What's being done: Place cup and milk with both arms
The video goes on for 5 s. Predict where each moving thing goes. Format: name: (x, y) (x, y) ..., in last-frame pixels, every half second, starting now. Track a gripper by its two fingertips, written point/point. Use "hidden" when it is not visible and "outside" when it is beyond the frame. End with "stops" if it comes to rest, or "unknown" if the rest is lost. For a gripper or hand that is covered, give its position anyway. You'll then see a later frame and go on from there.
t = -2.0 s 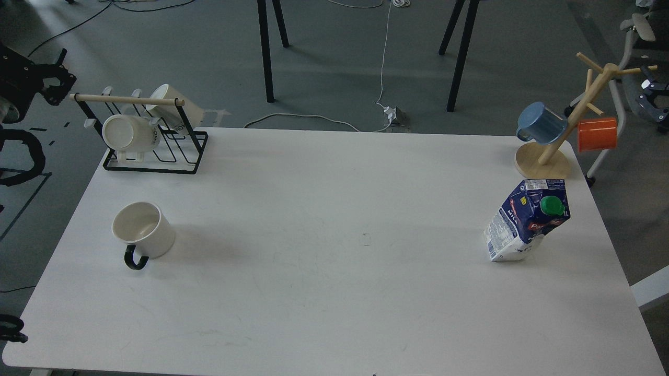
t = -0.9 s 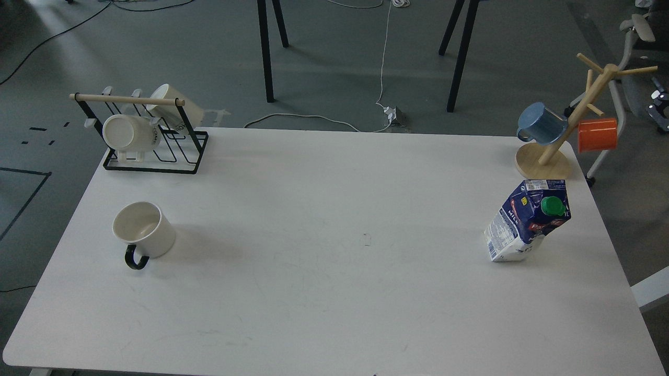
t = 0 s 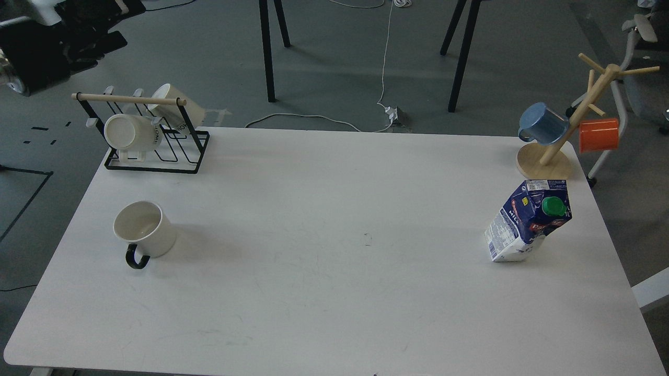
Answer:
white mug with black handle: (144, 232) (144, 232) (144, 232) (144, 232) (146, 232) (150, 233) (160, 228) (247, 194) (356, 259) (353, 267) (357, 267)
robot's left gripper: (137, 16)/(117, 45) (169, 145)/(139, 142) (125, 200)/(87, 195) (134, 208)/(97, 207) (141, 220)/(105, 223) (142, 223)/(123, 226) (136, 218)/(136, 218) (225, 177)/(225, 177) (349, 237)/(348, 236) (346, 244)/(342, 240) (349, 243)/(329, 225)
robot's right gripper: outside outside outside outside/(668, 100) outside outside outside outside outside/(667, 106) outside outside

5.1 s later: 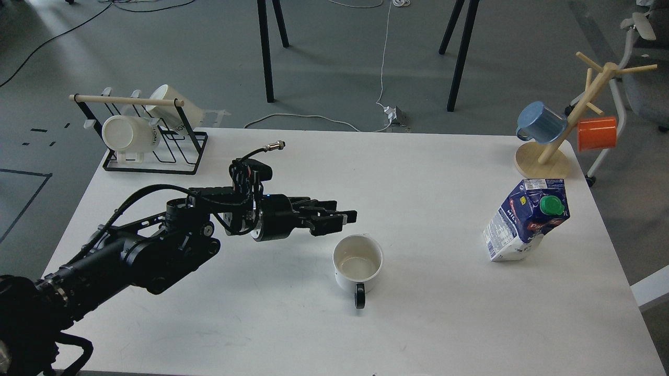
blue and white milk carton: (526, 219) (526, 219) (526, 219) (526, 219) (526, 219) (525, 219) (515, 220) (504, 221) (472, 225) (449, 237) (425, 249)
robot's left gripper: (351, 228)/(330, 213) (240, 96)/(243, 131) (139, 80)/(167, 119) (159, 93)/(186, 130) (163, 110)/(189, 146) (163, 119)/(188, 155) (163, 131)/(187, 166) (162, 135)/(186, 169) (163, 137)/(186, 172) stops
robot's right gripper: outside outside (657, 273)/(607, 290) (575, 277)/(532, 289) (558, 239)/(515, 250) (541, 230)/(499, 238) (521, 224)/(503, 227) (509, 227)/(493, 230) (476, 234)/(460, 240) (435, 251)/(421, 259) (436, 252)/(415, 264)

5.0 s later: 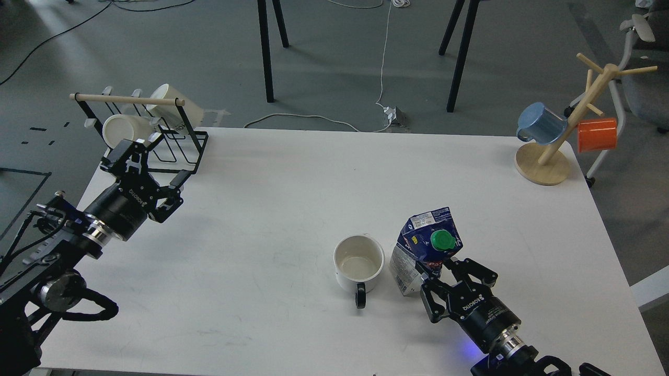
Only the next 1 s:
robot's right gripper: (436, 252)/(415, 264) (449, 254)/(412, 275) (504, 291)/(465, 313)

